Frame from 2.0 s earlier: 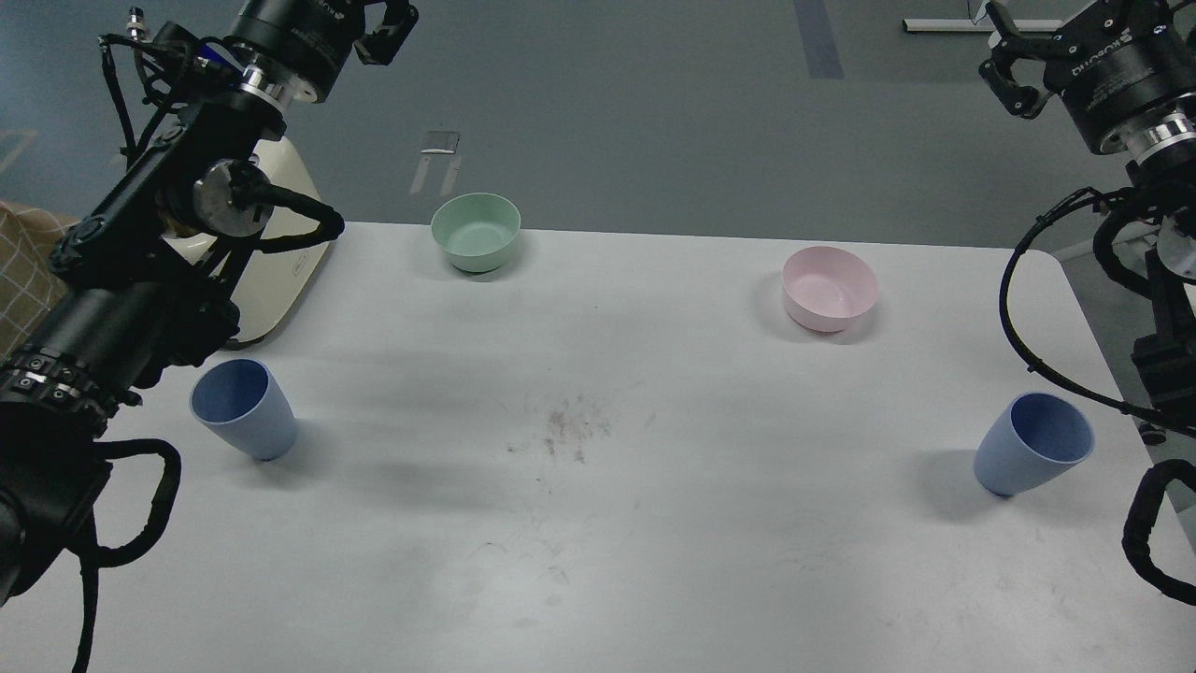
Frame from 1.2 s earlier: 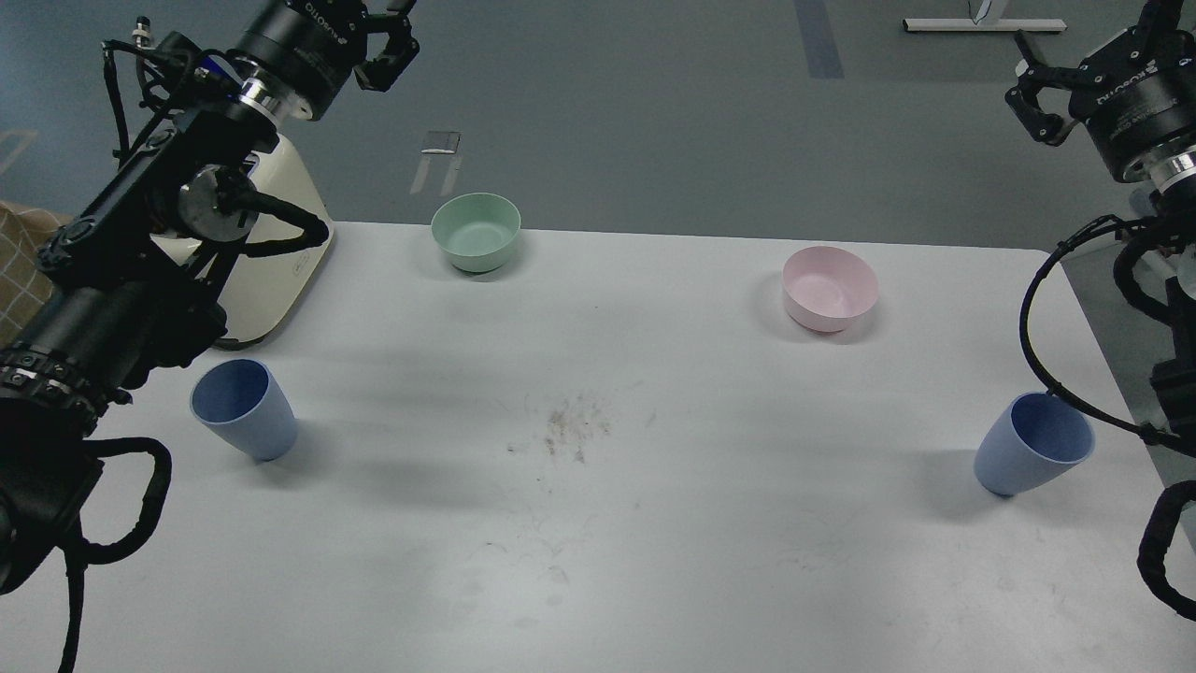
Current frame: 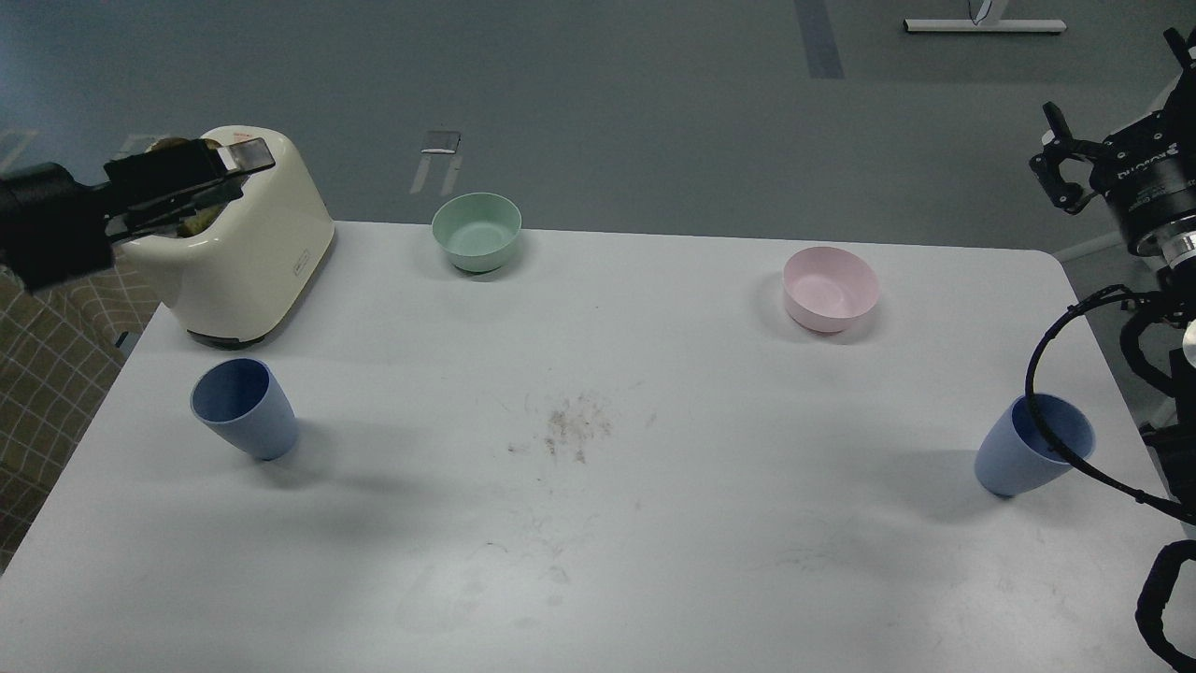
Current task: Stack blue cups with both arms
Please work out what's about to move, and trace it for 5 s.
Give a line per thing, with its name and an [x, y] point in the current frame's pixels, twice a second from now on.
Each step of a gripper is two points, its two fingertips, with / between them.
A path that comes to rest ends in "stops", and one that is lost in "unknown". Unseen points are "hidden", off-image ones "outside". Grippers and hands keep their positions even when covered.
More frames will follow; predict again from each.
blue cup: [245, 409] [245, 409] [245, 409] [276, 375] [318, 328] [566, 322] [614, 388] stops
robot's left gripper: [266, 150]/[239, 183] [265, 314]/[209, 300] [247, 367]/[197, 354] [220, 380]/[220, 380] [263, 315]/[263, 315] [560, 282]/[560, 282] [611, 353]/[611, 353] [619, 379]/[601, 345] [642, 223]/[591, 201] outside outside/[332, 29]
robot's right gripper: [1172, 32]/[1058, 97] [1193, 42]/[1076, 103] [1192, 49]/[1075, 108] [1194, 59]/[1077, 116] outside/[1086, 141] outside/[1175, 194] outside outside outside outside [1107, 246]/[1181, 271]

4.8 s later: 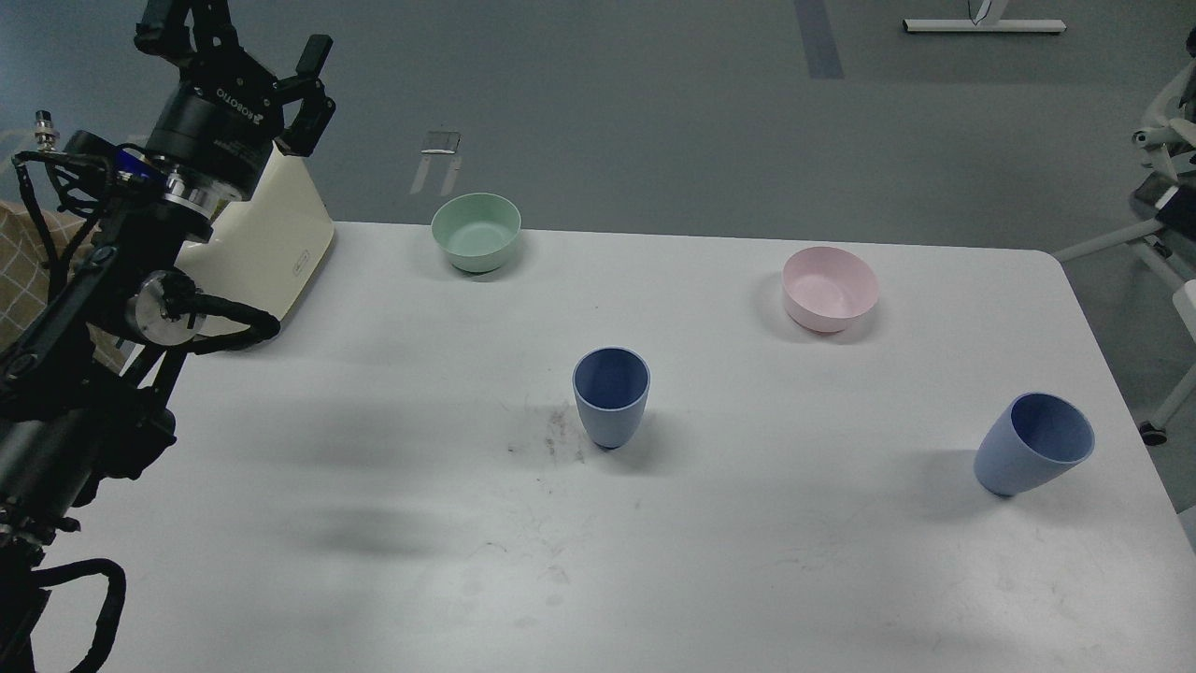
blue cup: [1032, 445] [1032, 445] [1032, 445] [1023, 443] [1014, 337] [813, 248] [615, 278] [601, 319] [618, 330] [617, 347] [616, 356]
robot's left gripper: outside/[319, 34] outside/[336, 21] outside/[340, 32] outside/[351, 32] outside/[353, 27] outside/[363, 26] outside/[360, 20] stops
robot's right gripper: [1156, 172]/outside [1047, 359]/[1128, 369] [1027, 423]/[1081, 428] [1052, 429]/[1063, 430] [1084, 369]/[1084, 369] [843, 170]/[843, 170] [594, 232]/[594, 232] [622, 277]/[622, 277] [639, 300]/[639, 300] [635, 317]/[638, 315] [627, 324]/[646, 314]

